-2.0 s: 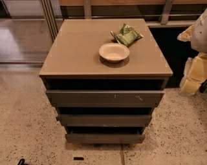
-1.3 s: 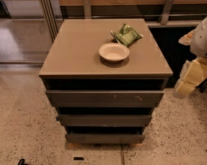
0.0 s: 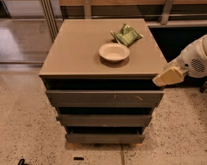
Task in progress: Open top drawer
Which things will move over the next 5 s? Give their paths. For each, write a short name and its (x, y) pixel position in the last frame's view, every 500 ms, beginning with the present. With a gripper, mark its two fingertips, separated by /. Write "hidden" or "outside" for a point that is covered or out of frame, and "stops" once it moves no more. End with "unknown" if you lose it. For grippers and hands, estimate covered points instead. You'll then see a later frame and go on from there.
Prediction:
robot gripper: (155, 82)/(161, 74) (157, 77)/(160, 74) (155, 86)/(157, 84) (152, 100)/(154, 98) (150, 101)/(152, 99) (150, 98)/(152, 96) (150, 98)/(153, 96) (146, 94)/(149, 93) (139, 87)/(142, 86) (138, 87)/(141, 86) (140, 85)/(142, 84)

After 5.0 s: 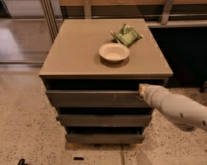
robot gripper: (140, 85)/(142, 84) (142, 84)/(144, 83) (140, 85)/(143, 84) (140, 86)/(142, 85) (140, 87)/(142, 85) (140, 87)/(143, 86) (141, 88)/(144, 87) (141, 89)/(143, 87) (140, 89)/(143, 88) (140, 90)/(142, 88) (139, 91)/(142, 90)

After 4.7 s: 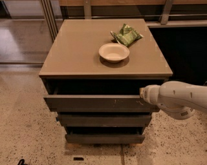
gray top drawer: (104, 99) (104, 100) (104, 101) (104, 103) (104, 105) (104, 108) (104, 111) stops
robot gripper: (140, 90)/(142, 89) (139, 92)/(141, 90) (138, 93)/(140, 92) (138, 97)/(140, 95) (138, 100)/(140, 98) (139, 105)/(141, 103) (140, 109)/(142, 107) (140, 112)/(142, 110) (140, 116)/(142, 113) (140, 117)/(142, 115) (140, 117)/(142, 115)

